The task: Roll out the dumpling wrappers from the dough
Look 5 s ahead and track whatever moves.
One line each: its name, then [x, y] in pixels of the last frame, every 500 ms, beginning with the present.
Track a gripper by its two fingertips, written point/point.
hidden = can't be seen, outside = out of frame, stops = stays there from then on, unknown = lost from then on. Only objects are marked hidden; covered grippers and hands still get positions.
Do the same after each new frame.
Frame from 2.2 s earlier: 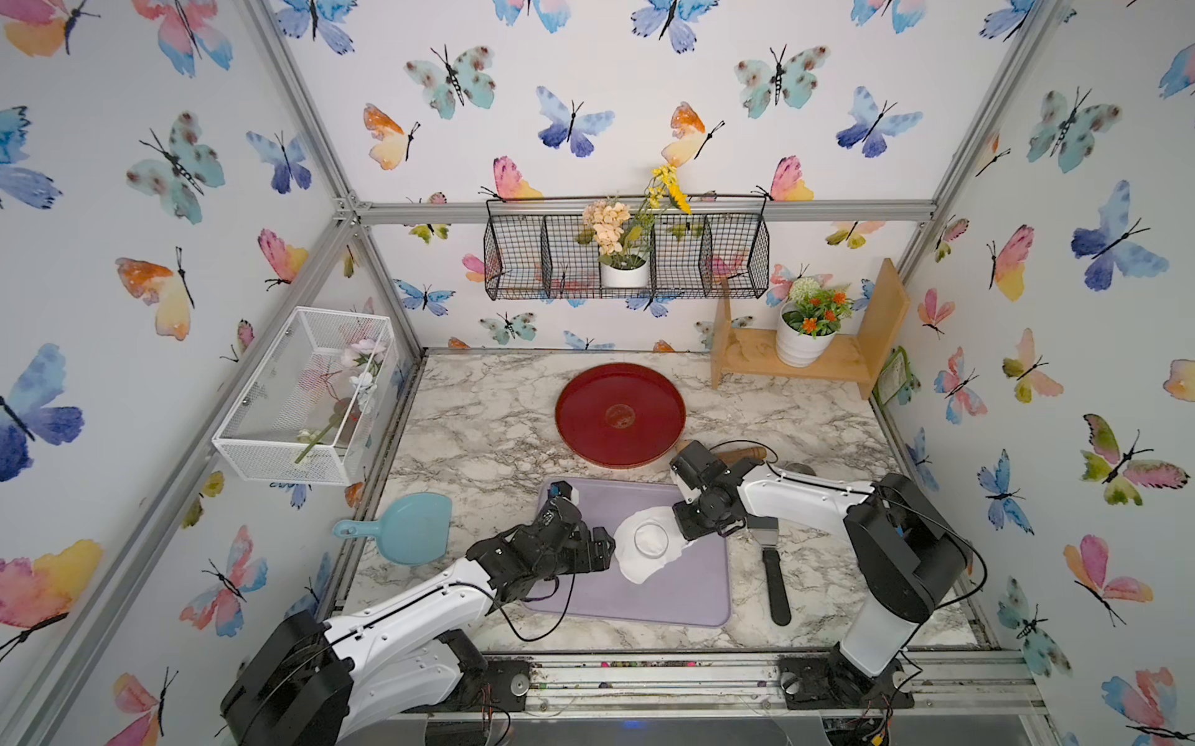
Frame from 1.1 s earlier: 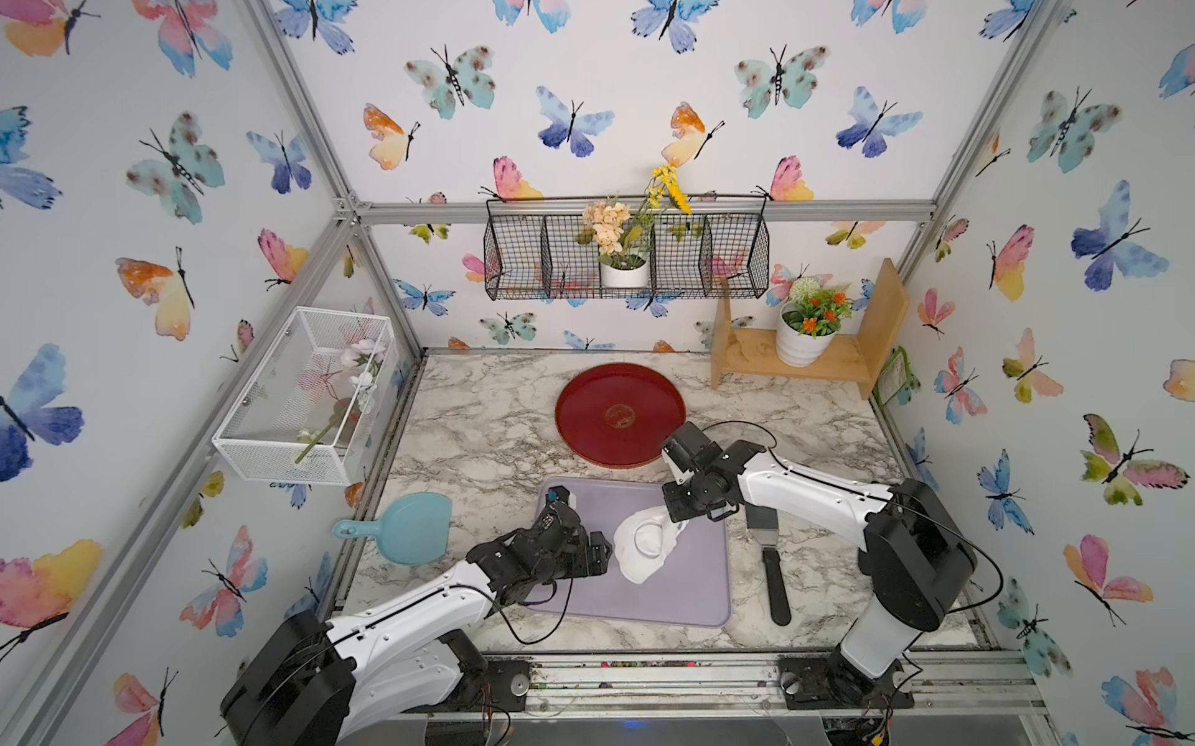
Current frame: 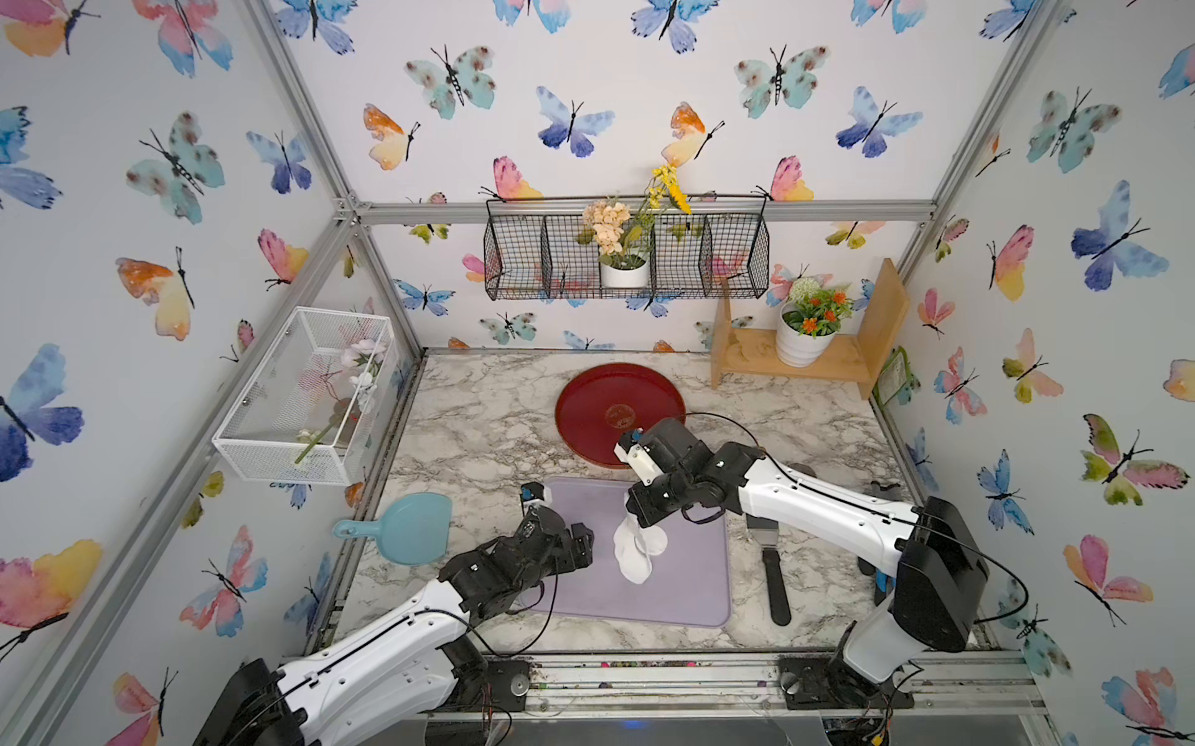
white dough sheet: [635, 546] [627, 550] [627, 555] [626, 558] [624, 558] [621, 558] [621, 559] [622, 562] [618, 563] [611, 564] [607, 566]
robot's left gripper: [550, 543]/[592, 535] [527, 533]/[570, 519] [513, 531]/[556, 516] [503, 532]/[546, 514] [498, 537]/[542, 518] [498, 537]/[541, 518] [516, 538]/[556, 524] [528, 539]/[571, 529] [526, 535]/[569, 524] [538, 521]/[579, 515] [543, 519]/[583, 516]
robot's right gripper: [629, 508]/[630, 507] [598, 510]/[599, 509] [591, 521]/[592, 520] [581, 555]/[586, 551] [563, 560]/[579, 548] [562, 542]/[584, 527] [567, 553]/[588, 532] [570, 561]/[589, 526] [571, 567]/[589, 519] [578, 576]/[587, 523] [580, 577]/[589, 525]

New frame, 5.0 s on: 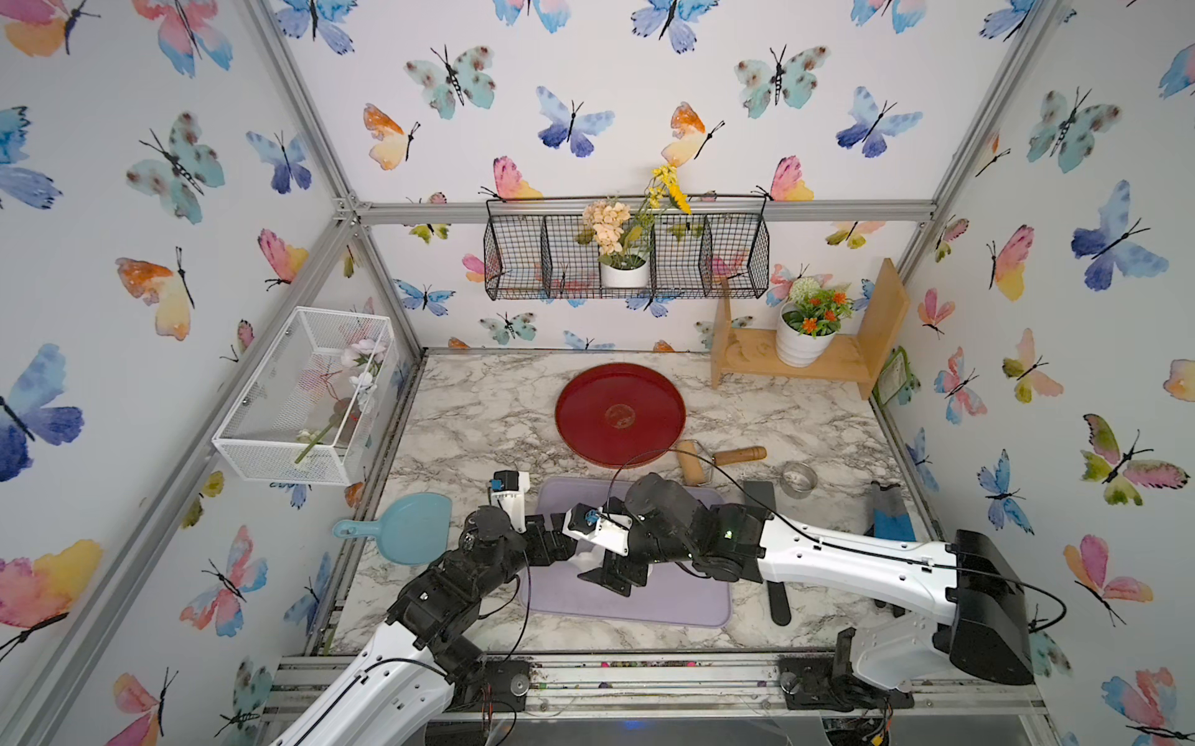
white dough sheet: [609, 565] [594, 577] [599, 574] [599, 574] [599, 574] [599, 575] [596, 576] [586, 578] [583, 578] [583, 577] [583, 564]
robot's left gripper: [543, 519]/[583, 516] [540, 526]/[581, 522] [572, 549]/[616, 551] [556, 537]/[601, 533] [554, 538]/[599, 534] [553, 539]/[599, 535] [550, 537]/[596, 533] [533, 536]/[579, 527] [509, 537]/[555, 523] stops
robot's right gripper: [579, 577]/[588, 525] [586, 554]/[608, 506] [641, 537]/[677, 517] [648, 573]/[680, 558] [647, 564]/[668, 555] [649, 557]/[655, 554] [629, 550]/[631, 549] [591, 557]/[593, 555] [558, 550]/[575, 539] [560, 540]/[583, 525] [558, 525]/[584, 504]

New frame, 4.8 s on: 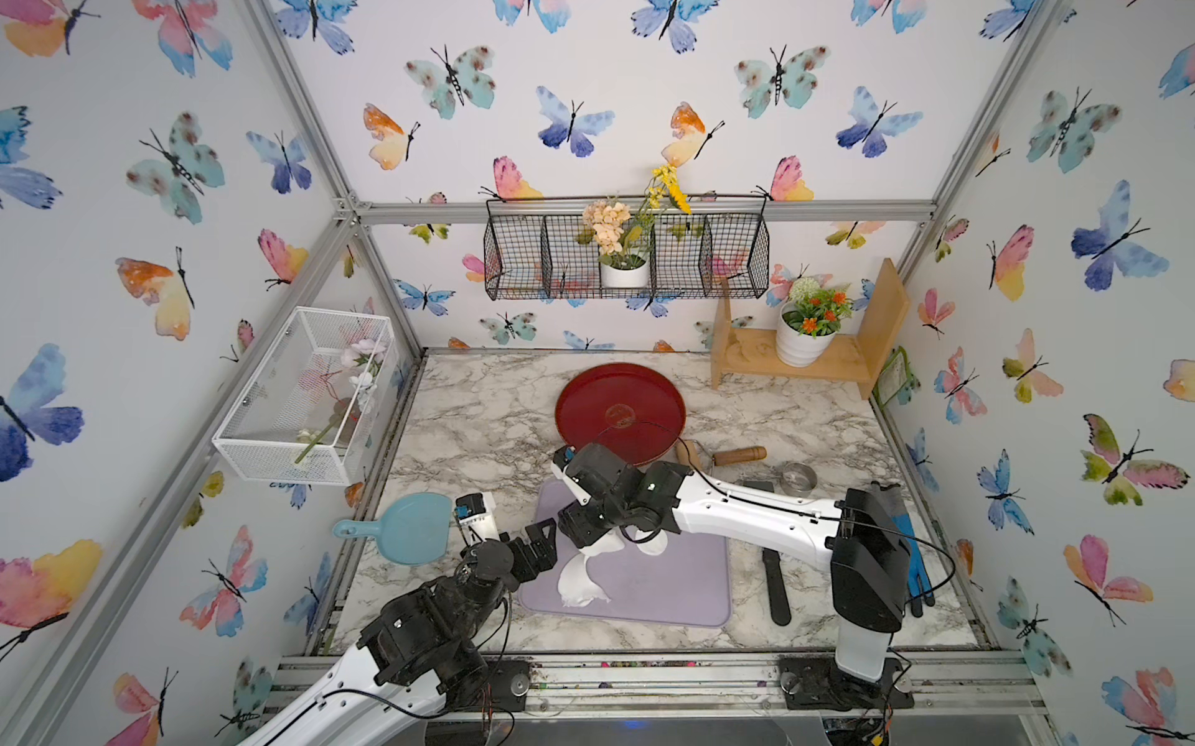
white dough sheet: [584, 569] [581, 554] [584, 554] [586, 552] [592, 548] [594, 550] [593, 550] [591, 550] [589, 549] [588, 548] [601, 543]
robot's left gripper: [507, 537]/[553, 523] [506, 537]/[552, 522] [508, 543]/[552, 530] [521, 543]/[562, 532] [522, 541]/[563, 532] [539, 522]/[576, 526] [543, 522]/[581, 526] [520, 521]/[558, 516] stops
robot's right gripper: [560, 528]/[585, 509] [557, 516]/[585, 491] [551, 518]/[578, 494] [543, 511]/[569, 491] [547, 507]/[573, 488] [569, 504]/[595, 489] [592, 517]/[614, 503] [587, 540]/[609, 525] [587, 558]/[609, 543] [584, 560]/[606, 544] [576, 530]/[601, 512]

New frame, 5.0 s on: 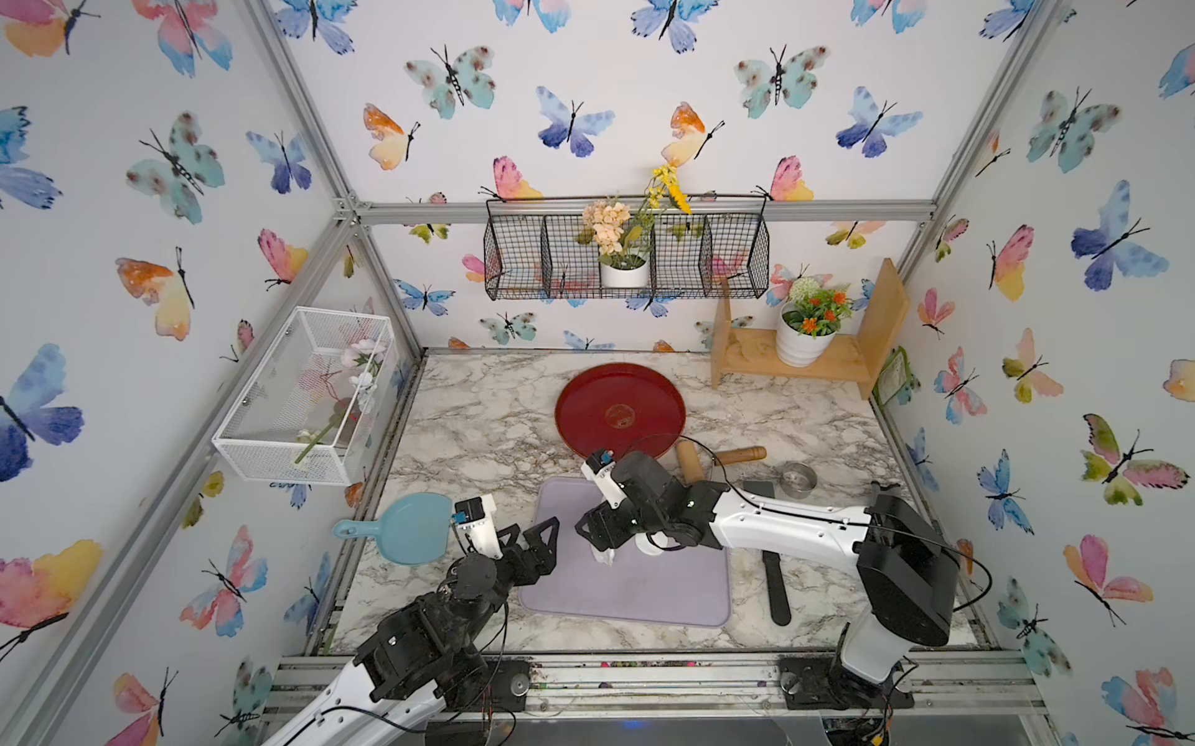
robot's left gripper: [517, 529]/[555, 521] [508, 531]/[547, 521] [504, 534]/[542, 522] [519, 544]/[554, 534] [546, 546]/[577, 541] [561, 552]/[584, 545] [574, 553]/[589, 549] stops
robot's right gripper: [577, 530]/[602, 512] [567, 531]/[591, 512] [560, 544]/[593, 516] [570, 549]/[602, 521] [577, 571]/[598, 542] [575, 569]/[592, 540] [575, 568]/[592, 540] [575, 568]/[592, 540] [580, 562]/[604, 533] [587, 557]/[616, 527] [582, 550]/[602, 517]

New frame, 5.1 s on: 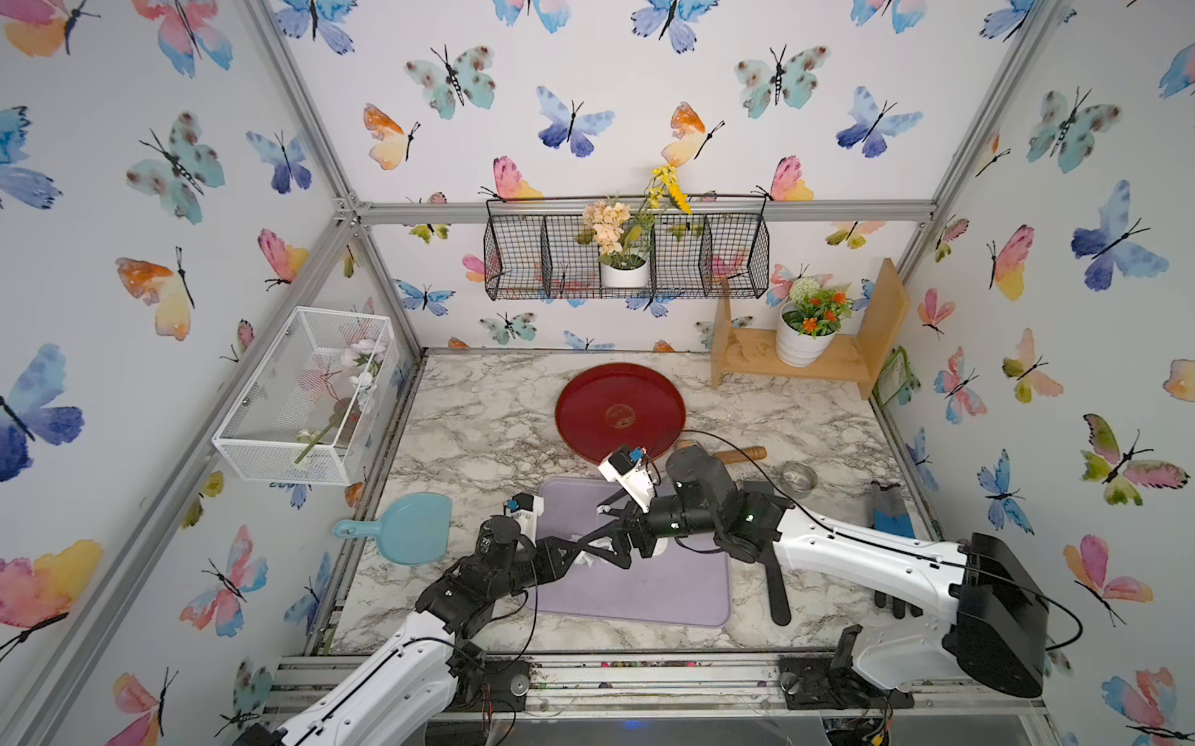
robot's left gripper: [574, 548]/[580, 547] [567, 550]/[584, 545] [550, 542]/[580, 531] [535, 531]/[571, 518] [538, 522]/[576, 512] [541, 524]/[579, 517] [541, 523]/[580, 516] [542, 522]/[580, 515] [542, 522]/[581, 514] [554, 504]/[592, 499] [553, 508]/[591, 502]
robot's right gripper: [580, 543]/[599, 509] [587, 495]/[611, 456] [625, 490]/[666, 469] [693, 517]/[741, 522] [748, 556]/[795, 575] [756, 563]/[799, 579] [745, 566]/[774, 575] [753, 568]/[768, 573] [753, 540]/[768, 545] [744, 521]/[767, 526] [749, 579]/[776, 585]

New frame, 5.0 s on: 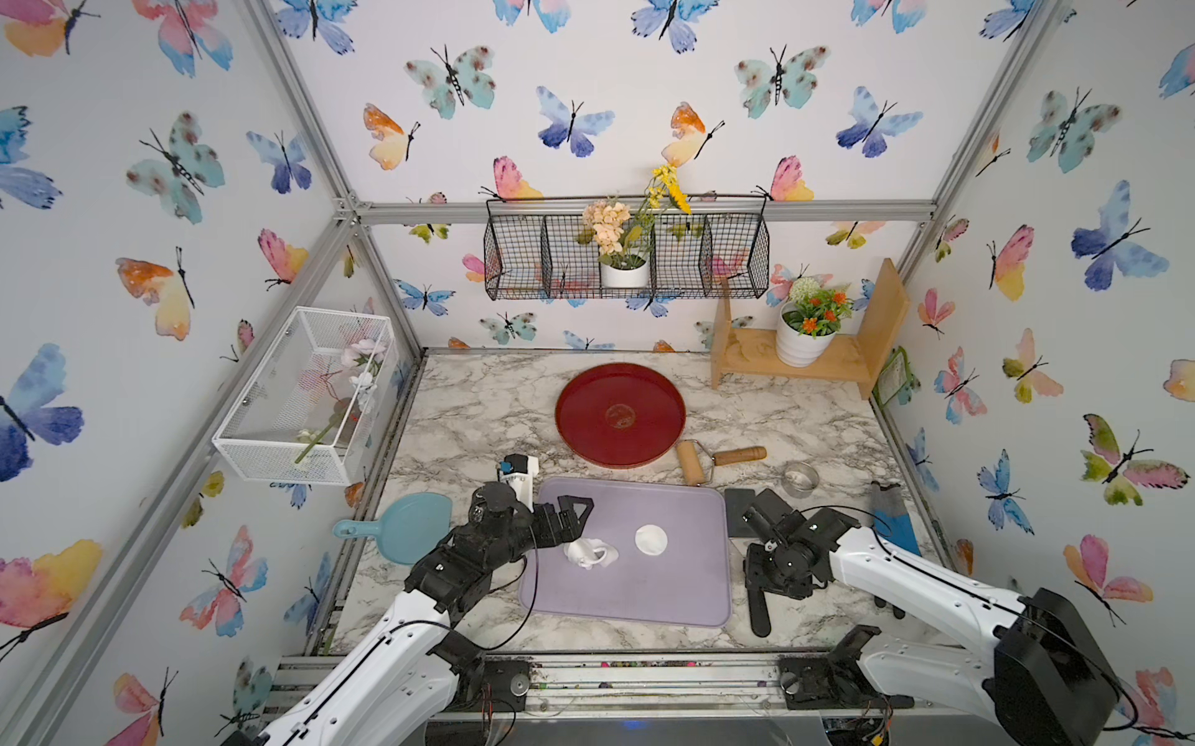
robot's left gripper: [553, 508]/[591, 502] [553, 511]/[591, 505] [553, 512]/[591, 506] [573, 506]/[607, 500] [604, 513]/[637, 509] [607, 509]/[640, 506] [603, 509]/[637, 507] [596, 518]/[631, 515] stops
robot's right gripper: [749, 579]/[776, 585] [744, 583]/[765, 586] [747, 576]/[762, 578] [746, 546]/[761, 548] [748, 547]/[763, 549] [760, 522]/[763, 523] [746, 562]/[767, 565] [731, 571]/[753, 576] stops

